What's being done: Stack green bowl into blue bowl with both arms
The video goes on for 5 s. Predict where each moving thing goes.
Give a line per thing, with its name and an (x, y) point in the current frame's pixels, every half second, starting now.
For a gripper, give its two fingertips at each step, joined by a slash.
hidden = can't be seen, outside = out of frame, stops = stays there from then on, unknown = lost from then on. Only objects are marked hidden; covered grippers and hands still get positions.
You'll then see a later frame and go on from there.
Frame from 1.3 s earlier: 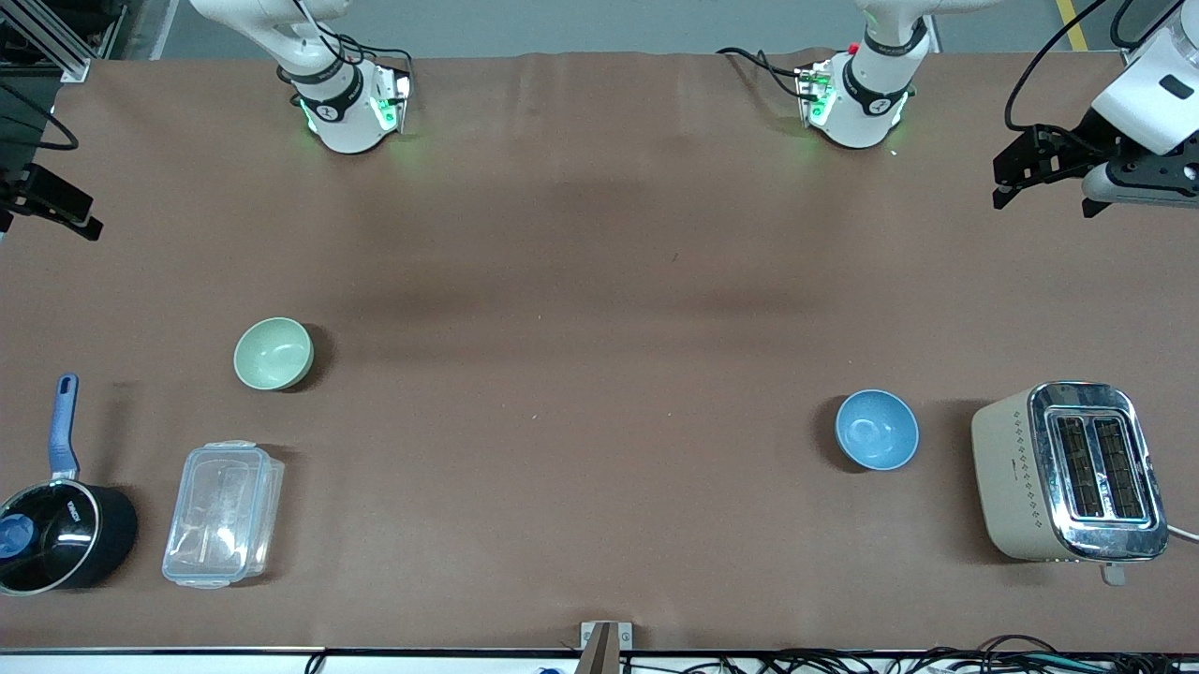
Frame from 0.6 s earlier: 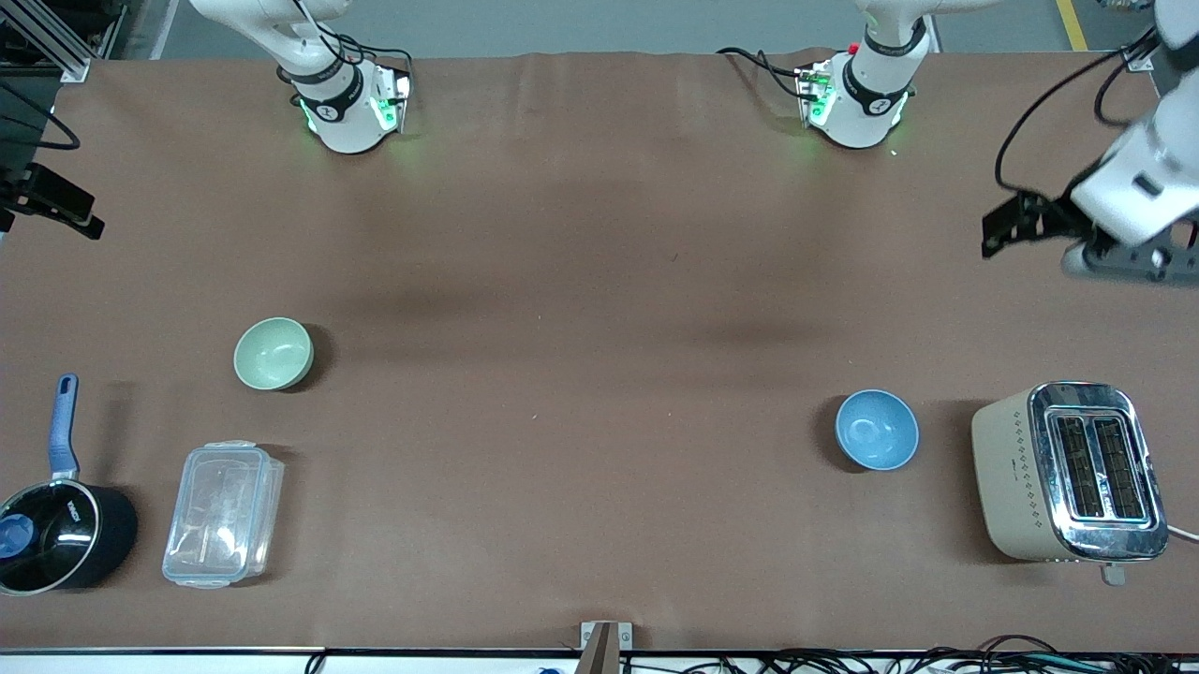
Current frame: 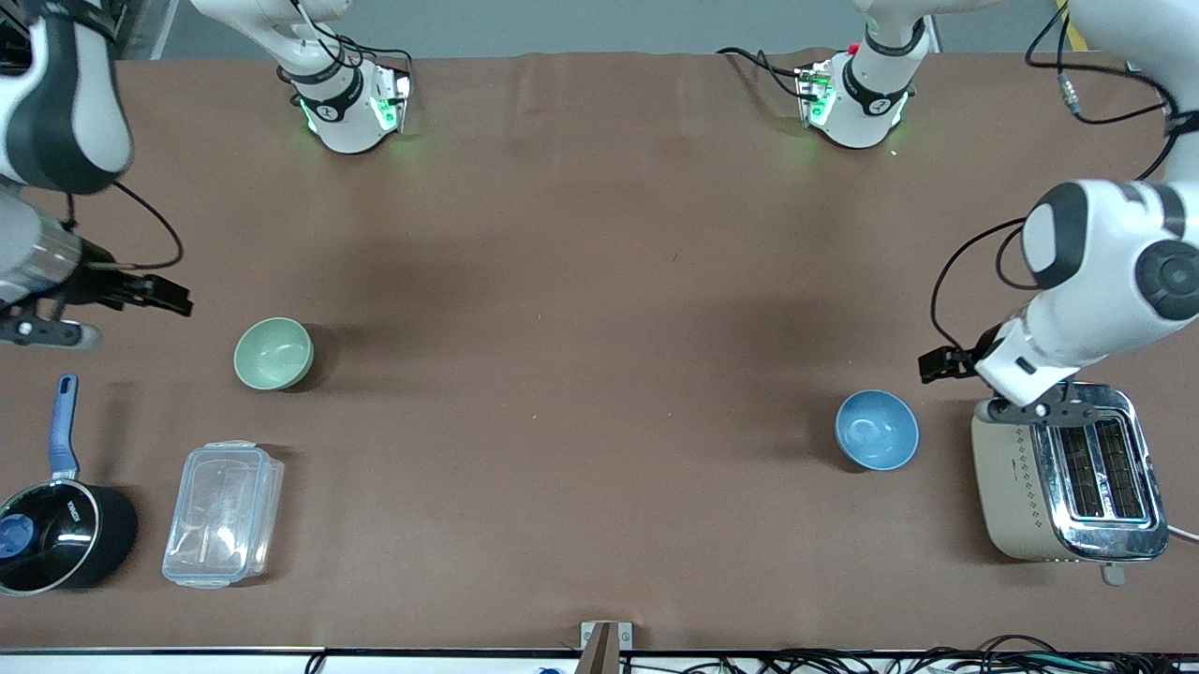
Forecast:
green bowl: (273, 354) (273, 354) (273, 354) (279, 352) (309, 343) (339, 333) (429, 326) (521, 331) (549, 336) (556, 341) (558, 342)
blue bowl: (877, 431) (877, 431) (877, 431) (834, 438) (709, 397) (583, 356) (558, 348) stops
robot's left gripper: (926, 378)/(987, 381) (895, 408)/(948, 407) (891, 427)/(919, 424) (873, 433)/(875, 433) (676, 378)/(679, 377) (594, 340)/(597, 339) (587, 370)/(615, 359) (725, 373)/(784, 348) (887, 303)/(966, 290) (1002, 233)/(1086, 233) (1018, 219)/(1101, 222)
robot's right gripper: (125, 305)/(186, 310) (197, 337)/(249, 339) (221, 351)/(263, 352) (245, 353)/(250, 353) (210, 335)/(212, 335) (287, 326)/(290, 327) (389, 318)/(392, 319) (490, 319)/(493, 320) (520, 333)/(522, 334) stops

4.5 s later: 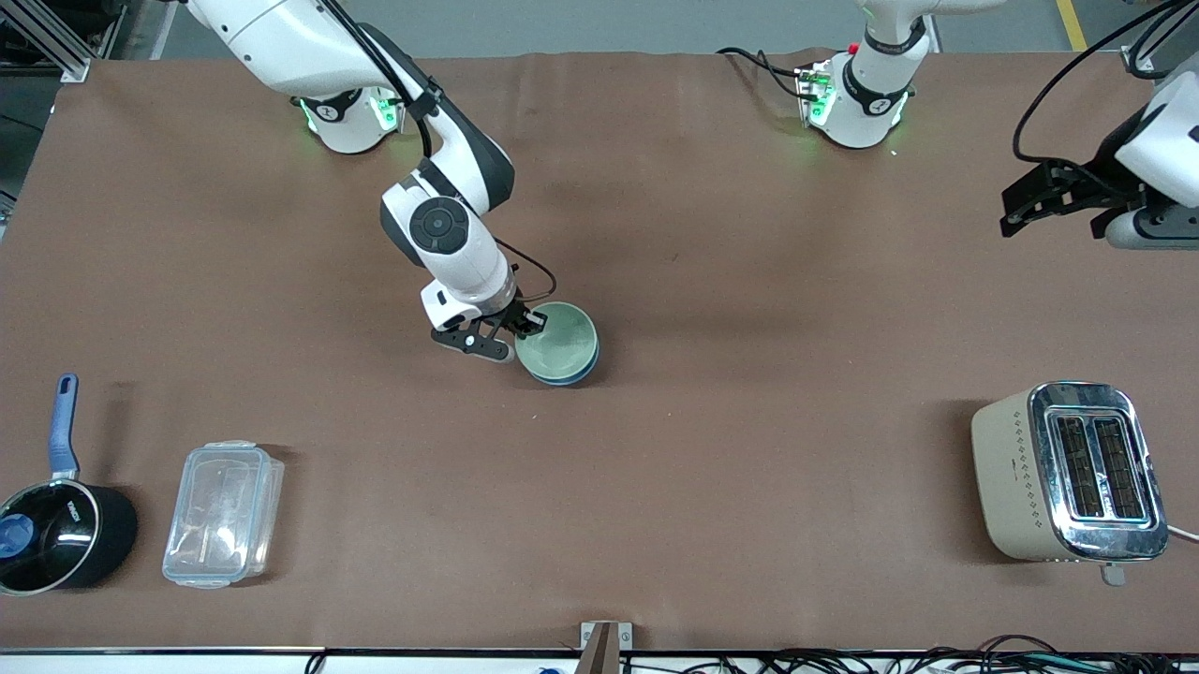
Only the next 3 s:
robot's right gripper: (520, 333)/(522, 334) (522, 333)/(525, 334) (511, 333)/(534, 340) (405, 319)/(461, 334) (183, 292)/(248, 309) (41, 212)/(123, 222) (60, 223)/(139, 231)

